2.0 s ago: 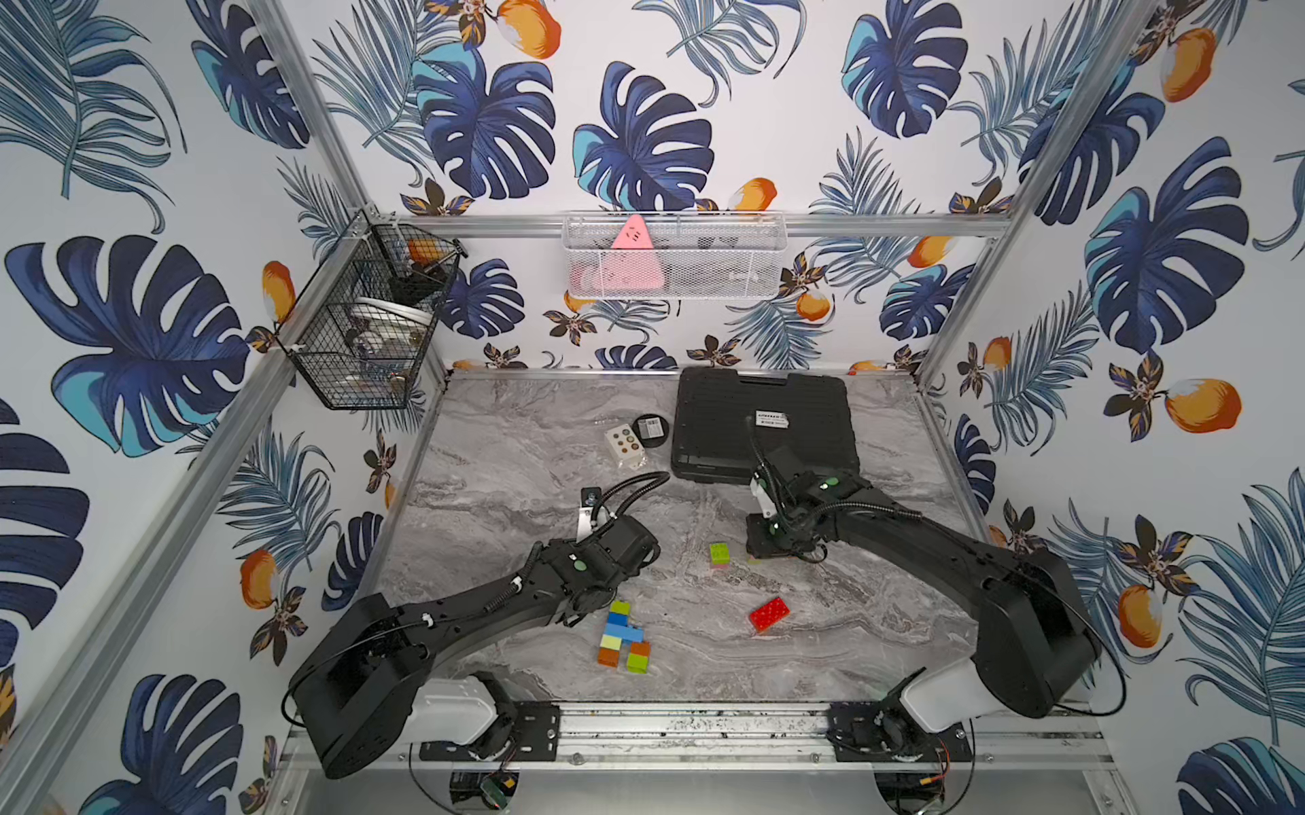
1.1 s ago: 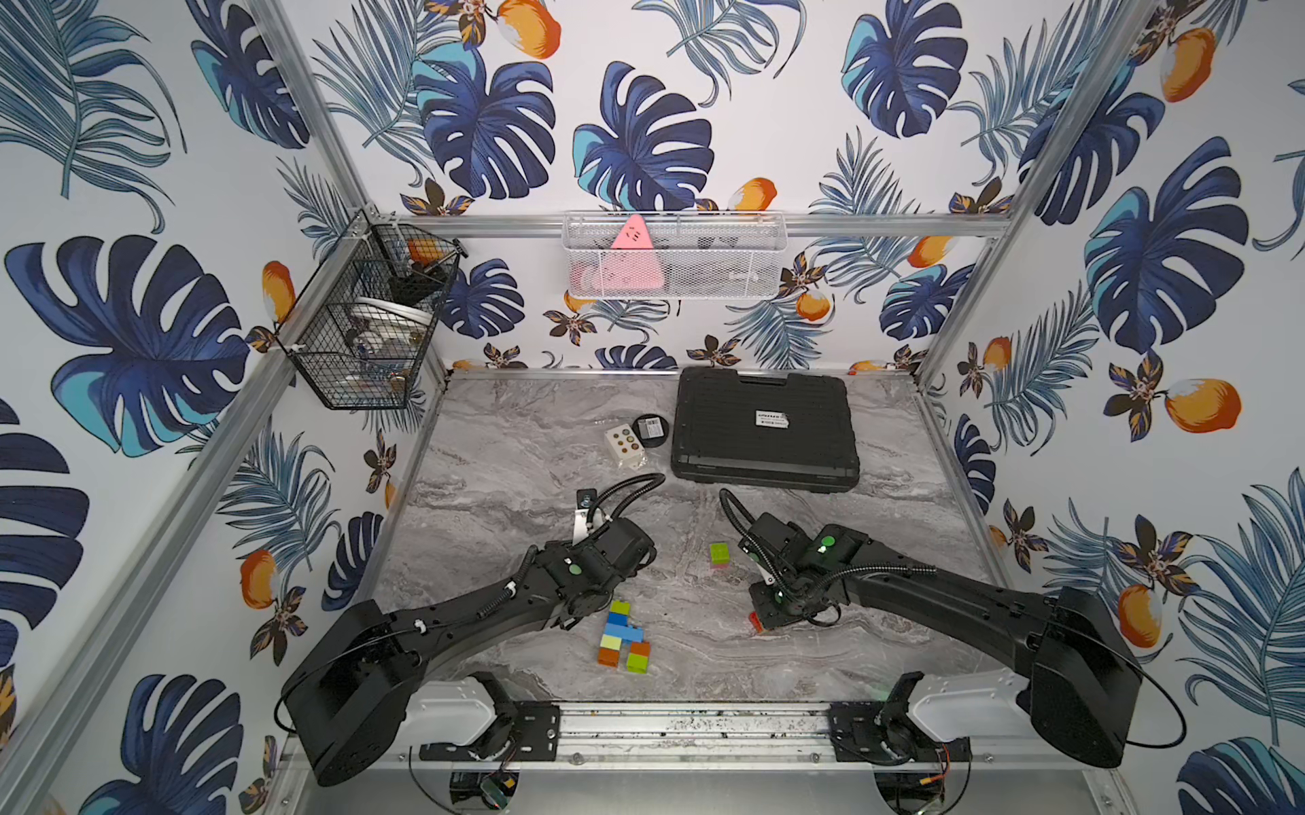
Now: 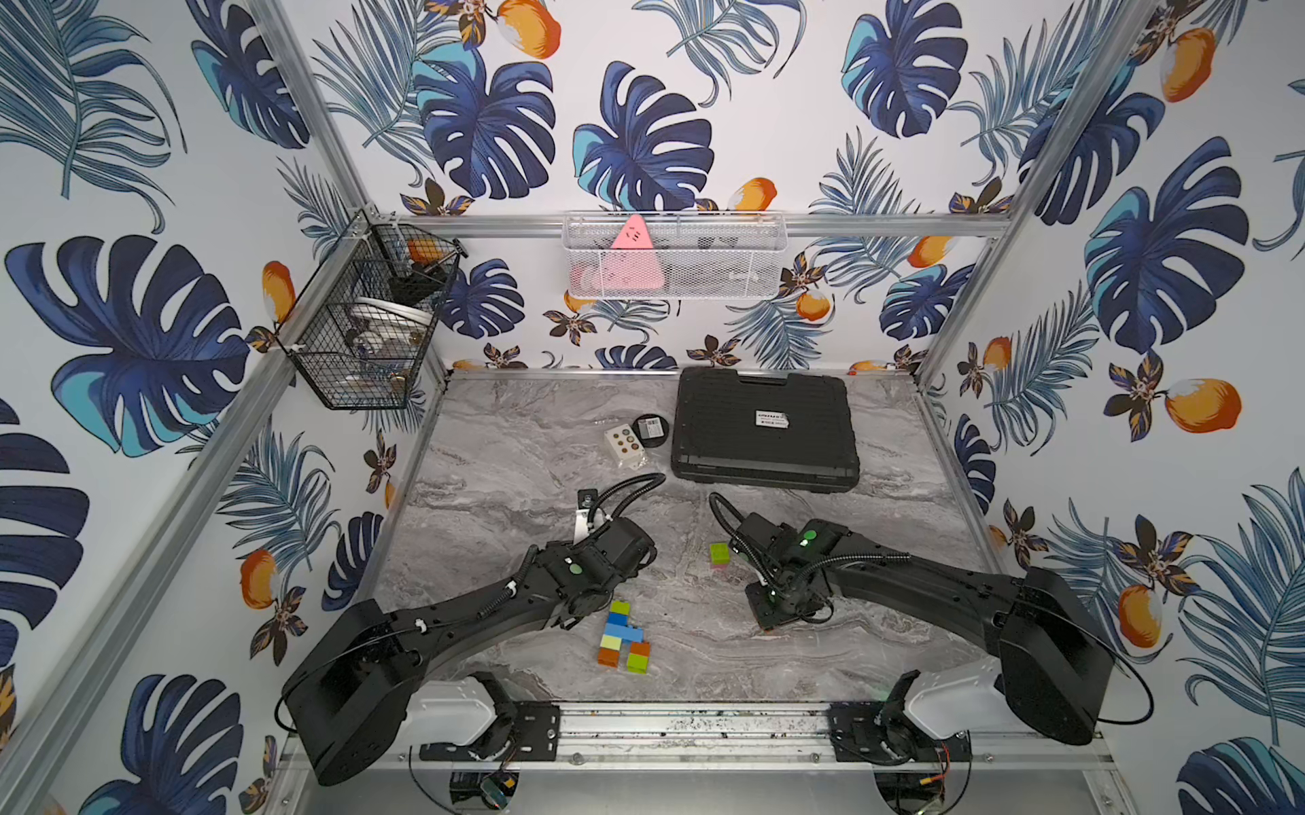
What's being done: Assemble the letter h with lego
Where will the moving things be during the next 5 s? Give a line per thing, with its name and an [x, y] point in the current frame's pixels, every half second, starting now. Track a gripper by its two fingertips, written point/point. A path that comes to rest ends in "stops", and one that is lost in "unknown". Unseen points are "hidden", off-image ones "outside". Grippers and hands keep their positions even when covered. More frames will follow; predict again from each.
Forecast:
right gripper: [748, 593]/[765, 630] [750, 591]/[767, 626] [748, 590]/[764, 622] [742, 584]/[763, 606] [753, 605]/[792, 607] [754, 612]/[796, 612] [752, 610]/[795, 609] [751, 602]/[793, 601] stops

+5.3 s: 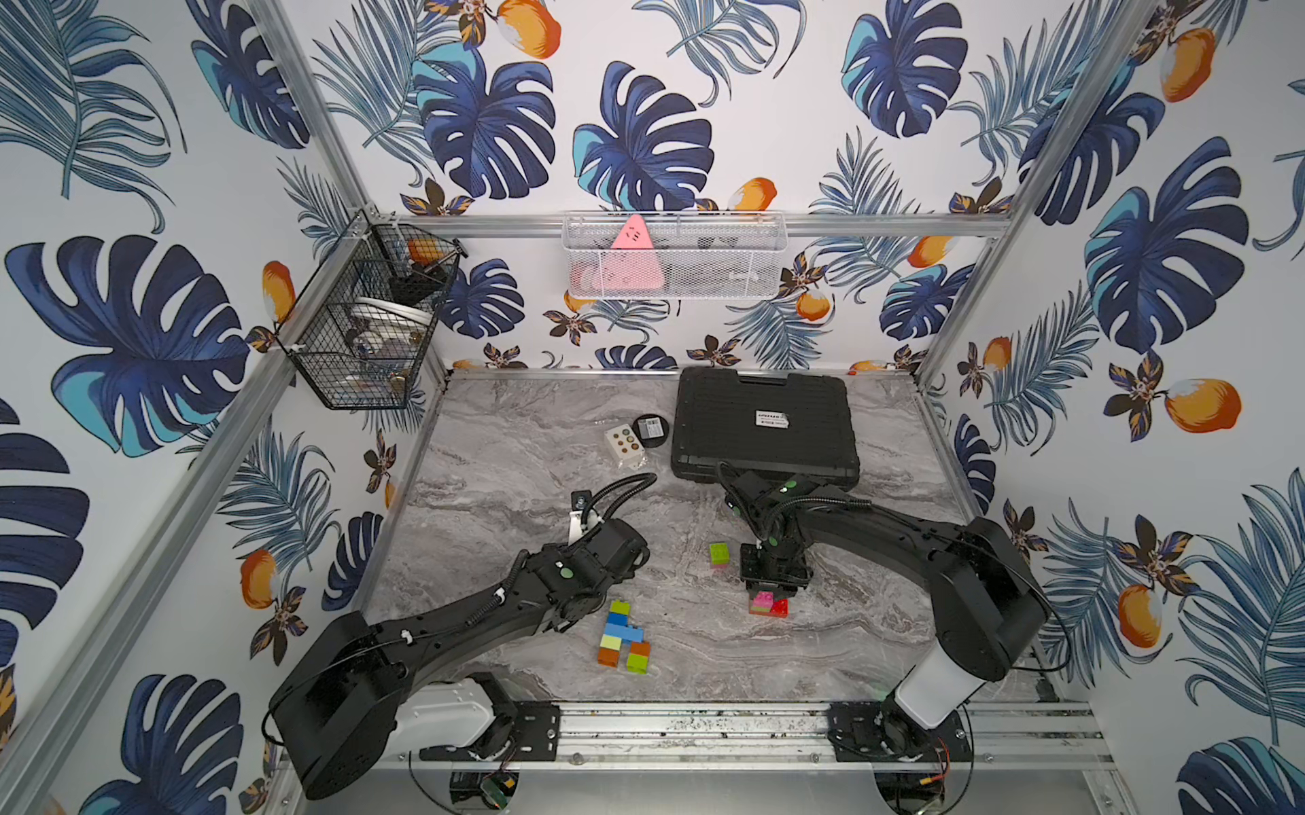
red and pink lego assembly: [769, 603] [763, 583] [745, 557] [732, 546] [731, 552] [734, 559] [736, 570] [733, 556] stops
lime green lego brick: [720, 552] [720, 552] [761, 544] [789, 538] stops
right gripper: [750, 587]/[789, 591] [743, 571]/[783, 575] [725, 548]/[764, 549] [713, 538]/[750, 535] [714, 542]/[750, 539] [718, 548]/[750, 546] [718, 558]/[749, 558] [713, 542]/[747, 542] [716, 534]/[750, 536] [710, 540]/[746, 542] [708, 544]/[746, 544]

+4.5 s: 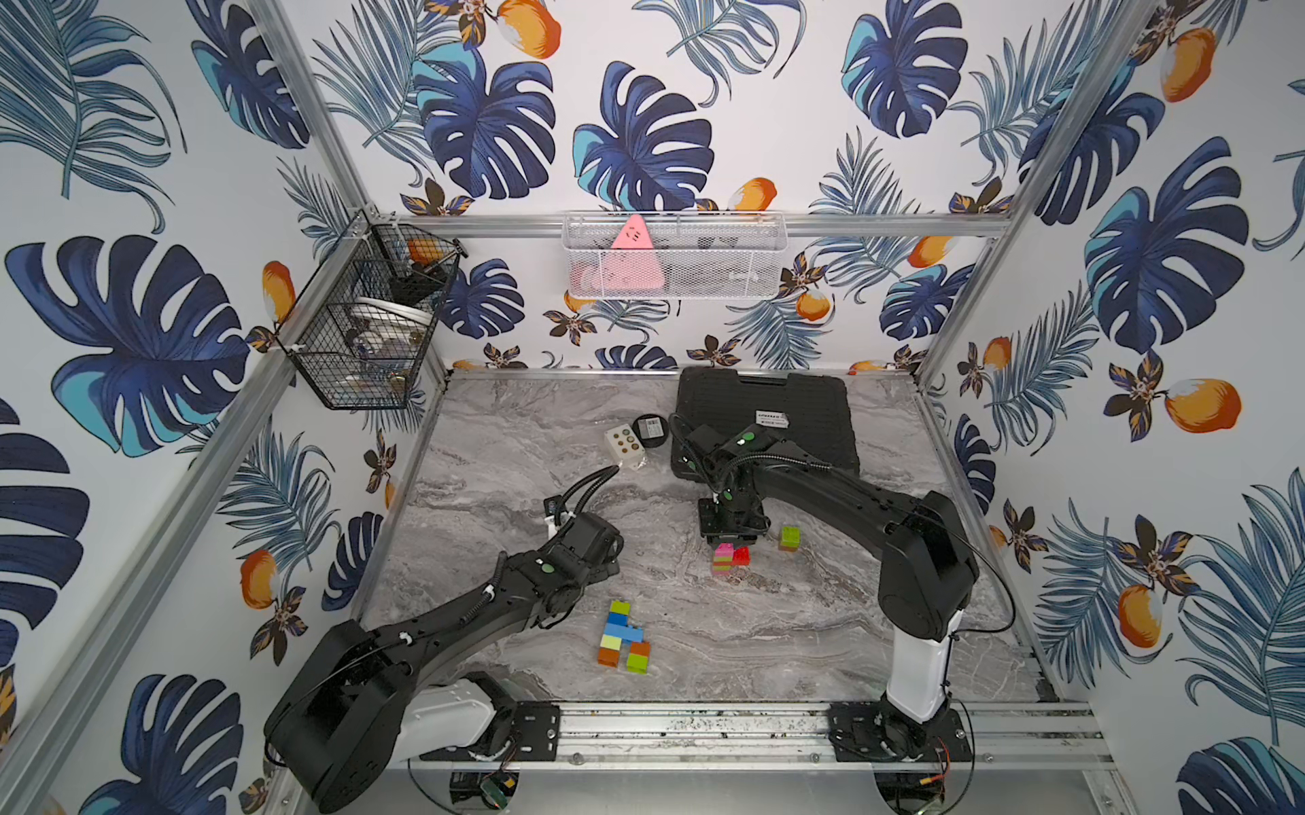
red and pink lego assembly: [730, 554] [730, 556] [764, 520] [772, 524] stops
left gripper: [595, 558]/[616, 573] [595, 558]/[616, 573] [595, 558]/[616, 573] [596, 559]/[616, 573] [597, 560]/[618, 575] [597, 560]/[618, 575] [618, 554]/[632, 573] [669, 530]/[669, 566] [673, 538]/[671, 577] [686, 532]/[683, 570] [721, 522]/[715, 561]
right gripper: [710, 540]/[746, 542] [708, 544]/[746, 544] [748, 506]/[786, 510] [756, 509]/[795, 512] [759, 514]/[798, 518] [760, 515]/[799, 519] [761, 513]/[799, 518] [773, 503]/[809, 513] stops

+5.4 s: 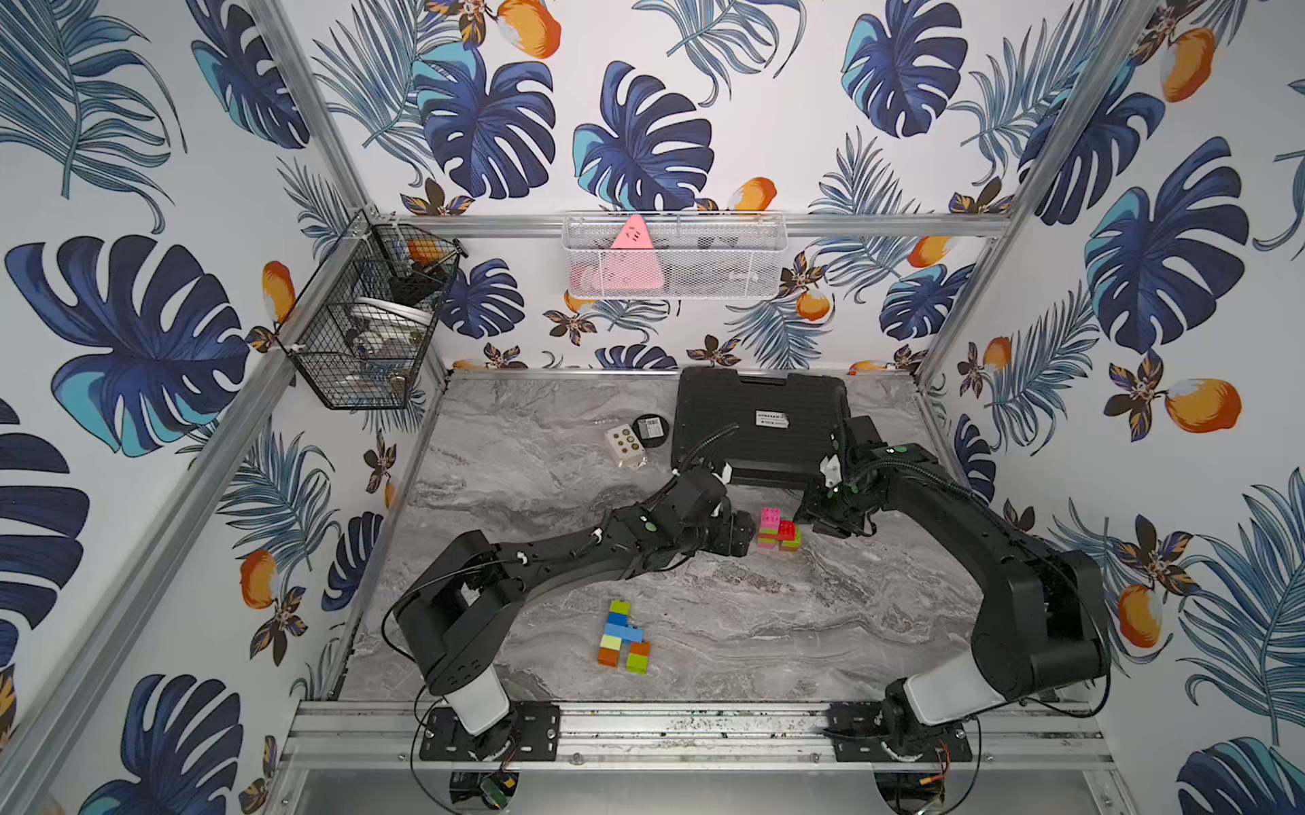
red and pink lego assembly: [775, 528] [775, 528] [777, 526] [779, 524] [779, 524] [780, 524] [765, 528] [733, 541] [722, 546] [722, 547] hidden
lime green lego brick: [789, 538] [789, 538] [790, 537] [791, 536] [793, 536] [795, 536] [781, 541] [751, 552] [740, 558] hidden hidden
left gripper: [752, 518]/[744, 554] [765, 521]/[756, 556] [770, 518]/[762, 552] [771, 511]/[765, 546] [765, 515]/[757, 552] [753, 513]/[746, 549] [725, 511]/[719, 551] [708, 518]/[700, 558] [643, 520]/[647, 547] [608, 523]/[619, 542] [606, 526]/[618, 544]
right gripper: [797, 515]/[822, 530] [793, 520]/[813, 536] [791, 521]/[809, 537] [791, 520]/[809, 536] [797, 505]/[820, 522] [796, 514]/[815, 530] [780, 521]/[798, 536] [748, 526]/[765, 542] [725, 528]/[733, 554] [710, 528]/[714, 557] [707, 534]/[711, 564]

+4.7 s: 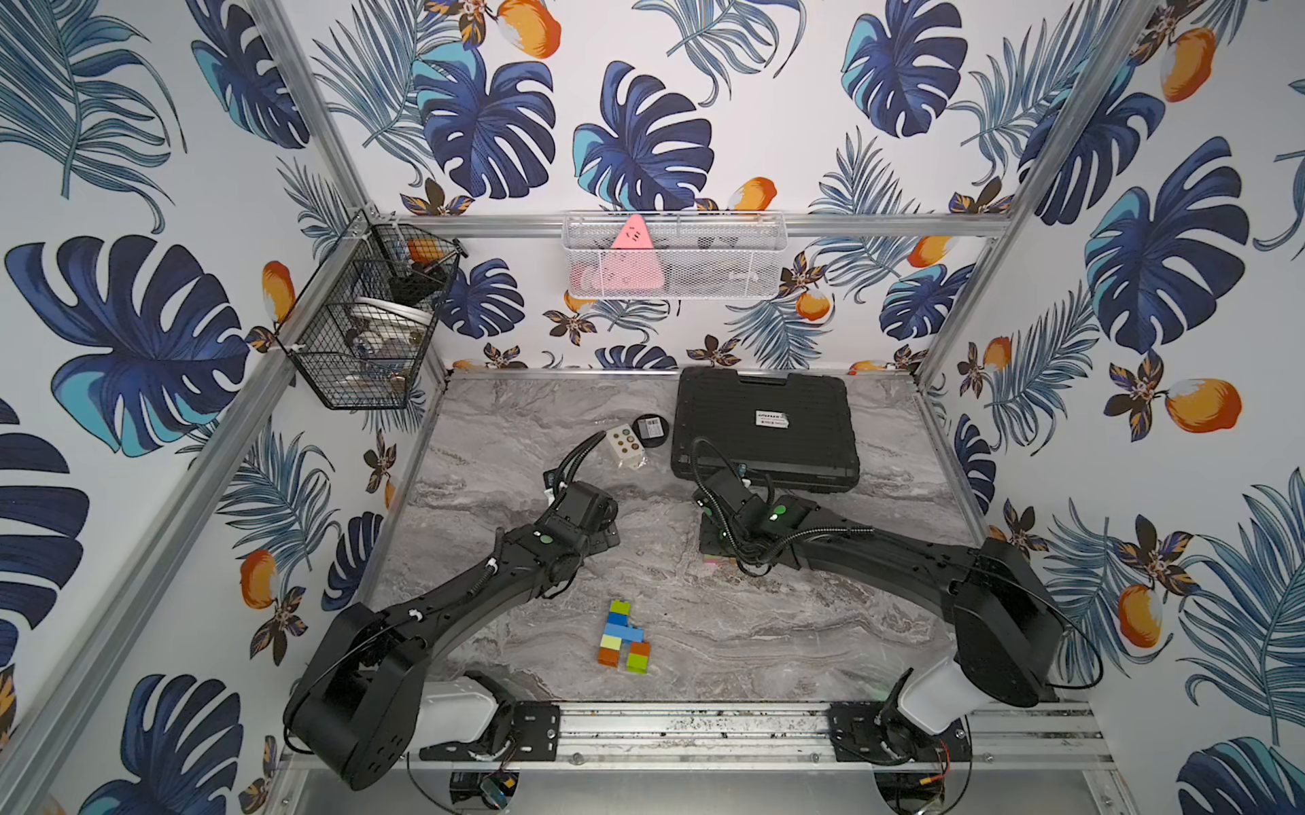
red and pink lego assembly: [722, 548] hidden [722, 550] [722, 549] [722, 548] [728, 560] [742, 589] [747, 607] [745, 617] stops
lime green lego brick: hidden hidden [740, 560] [740, 560] [740, 560] [747, 572] [762, 600] [769, 617] [769, 626] stops
right gripper: [704, 528]/[708, 556] [710, 538]/[714, 568] [703, 536]/[709, 563] [701, 540]/[723, 552] [700, 544]/[734, 548] [706, 553]/[741, 556] [722, 574]/[758, 575] [727, 585]/[763, 586] [726, 589]/[761, 591] [755, 551]/[772, 576] [801, 514]/[802, 549]

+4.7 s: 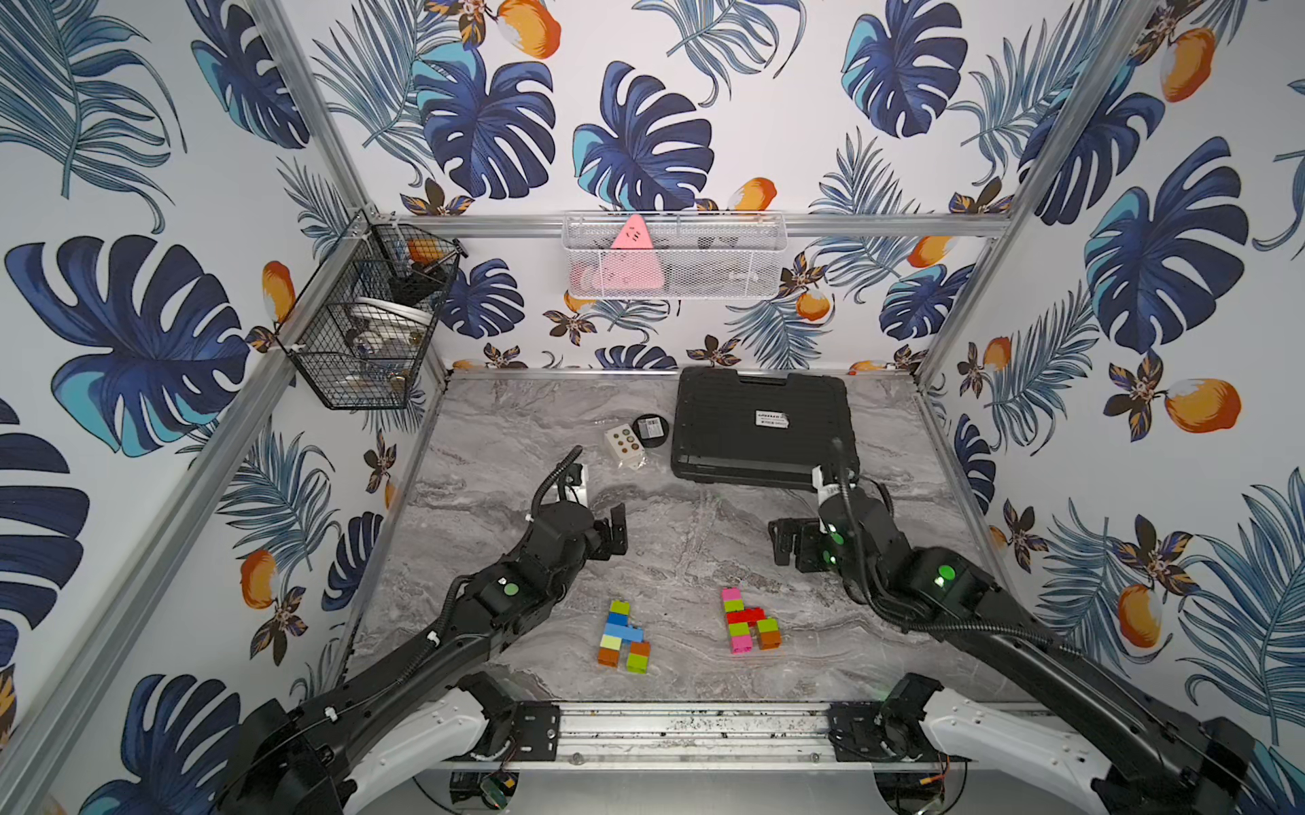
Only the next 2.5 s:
left gripper: [620, 507]/[624, 550] [606, 505]/[607, 545] [594, 506]/[592, 546] [587, 512]/[584, 555] [577, 495]/[577, 536] [575, 493]/[575, 533]
right gripper: [775, 524]/[779, 564] [819, 508]/[817, 539] [847, 496]/[841, 520] [845, 491]/[838, 513] stops

